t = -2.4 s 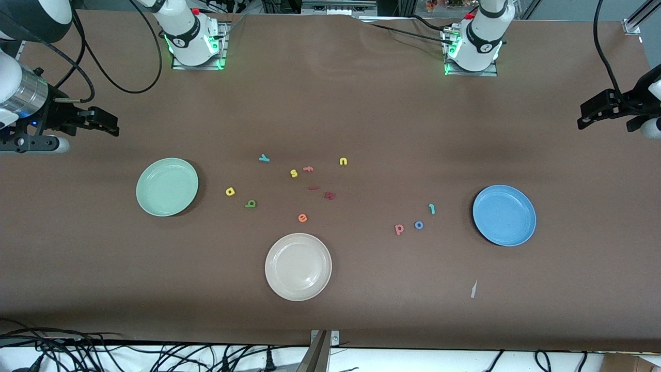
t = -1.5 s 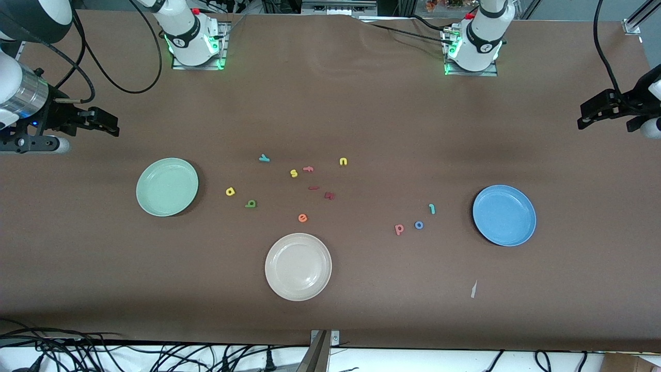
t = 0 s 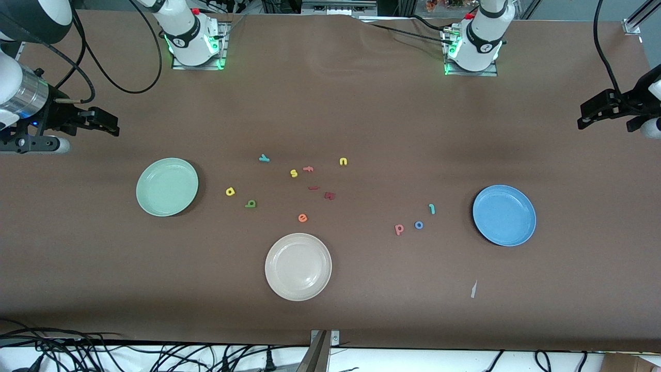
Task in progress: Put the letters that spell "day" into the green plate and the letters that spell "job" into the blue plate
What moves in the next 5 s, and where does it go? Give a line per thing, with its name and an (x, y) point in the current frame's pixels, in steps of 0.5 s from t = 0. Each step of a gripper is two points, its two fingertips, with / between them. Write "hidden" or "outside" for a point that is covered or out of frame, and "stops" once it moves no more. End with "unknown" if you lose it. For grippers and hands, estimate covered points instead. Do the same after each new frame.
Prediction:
robot's left gripper: (581, 125)/(626, 127) (581, 124)/(626, 127) (580, 125)/(625, 127) (575, 124)/(620, 127) (571, 123)/(616, 127) (568, 128)/(611, 131) (546, 148)/(585, 152) (514, 175)/(547, 178) (457, 193)/(487, 191) (421, 199)/(449, 195) (424, 209)/(450, 204)
robot's right gripper: (78, 133)/(116, 133) (78, 133)/(117, 133) (78, 133)/(117, 133) (78, 134)/(116, 134) (78, 137)/(116, 137) (95, 151)/(131, 151) (121, 163)/(155, 161) (147, 162)/(180, 159) (179, 177)/(210, 172) (202, 184)/(229, 179) (213, 189)/(240, 183)

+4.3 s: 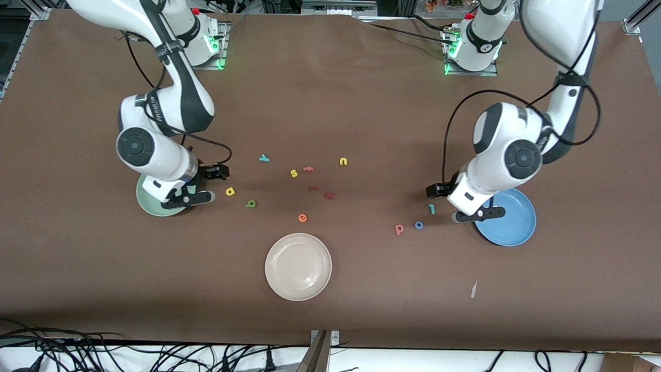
teal letter j: (432, 208) hidden hidden hidden hidden hidden hidden hidden hidden (487, 213) (487, 213)
robot's left gripper: (431, 194)/(460, 191) (422, 205)/(449, 201) (420, 209)/(445, 204) (424, 209)/(442, 206) (431, 209)/(435, 208) (446, 212)/(451, 212) (499, 213)/(503, 213) (490, 212)/(506, 213) (457, 209)/(479, 210) (421, 214)/(446, 216) (410, 220)/(435, 222)
robot's right gripper: (194, 182)/(223, 177) (209, 188)/(236, 183) (216, 190)/(241, 184) (220, 190)/(240, 185) (222, 191)/(236, 187) stops

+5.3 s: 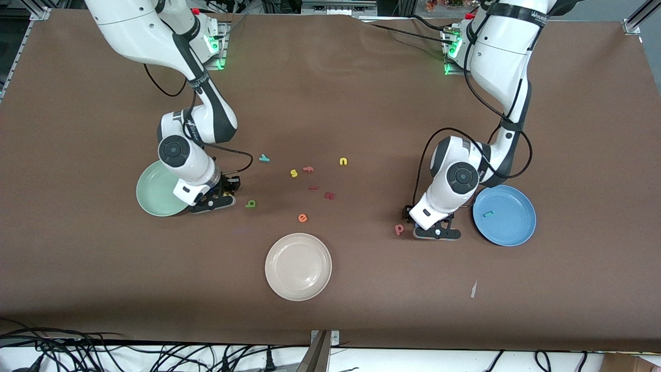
yellow letter d: (226, 193) (191, 195) (164, 199) hidden (157, 203) stops
robot's left gripper: (409, 220)/(432, 221) (413, 222)/(430, 224) (413, 225)/(429, 226) (409, 225)/(425, 226) (414, 227)/(422, 227) (444, 231)/(453, 232) (491, 218)/(500, 220) (481, 213)/(503, 218) (437, 215)/(459, 219) (394, 224)/(416, 225) (390, 227)/(411, 228)
robot's right gripper: (223, 194)/(231, 193) (184, 195)/(193, 193) (160, 195)/(171, 194) (166, 196)/(194, 191) (195, 180)/(223, 177) (223, 161)/(249, 154) (241, 157)/(262, 140) (247, 167)/(263, 148) (257, 166)/(268, 149) (262, 163)/(267, 154) (263, 162)/(267, 156)

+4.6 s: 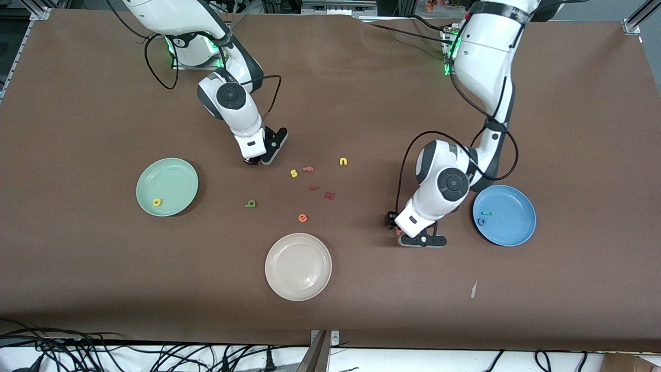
pink letter b: (399, 229) hidden hidden hidden hidden hidden (487, 204) stops
robot's left gripper: (390, 225)/(412, 227) (391, 227)/(410, 228) (394, 228)/(408, 229) (399, 230)/(408, 230) (419, 230)/(427, 231) (494, 219)/(503, 220) (492, 210)/(513, 214) (489, 199)/(514, 204) (533, 181)/(567, 189) (582, 125)/(626, 133) (591, 111)/(636, 113)
robot's right gripper: (262, 162)/(267, 155) (262, 163)/(265, 157) (222, 162)/(227, 156) (167, 170)/(174, 166) (162, 180)/(169, 178) (153, 187)/(175, 184) (190, 183)/(217, 188) (227, 191)/(252, 199) (229, 197)/(255, 204) (234, 201)/(259, 205) (237, 202)/(259, 205)

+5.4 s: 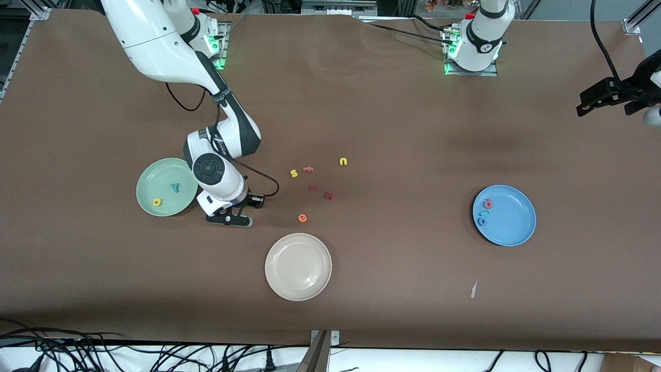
green letter a: (251, 204) (251, 204) hidden hidden hidden (187, 177) stops
robot's left gripper: (580, 112)/(624, 110) (579, 109)/(624, 108) (576, 104)/(620, 104) stops
robot's right gripper: (241, 204)/(256, 206) (245, 205)/(254, 207) (234, 206)/(244, 207) (189, 200)/(200, 200) (172, 183)/(183, 182) (157, 182)/(185, 179) (146, 180)/(179, 176) (126, 181)/(163, 175) (91, 136)/(131, 132) (59, 118)/(99, 117) (67, 120)/(106, 118)

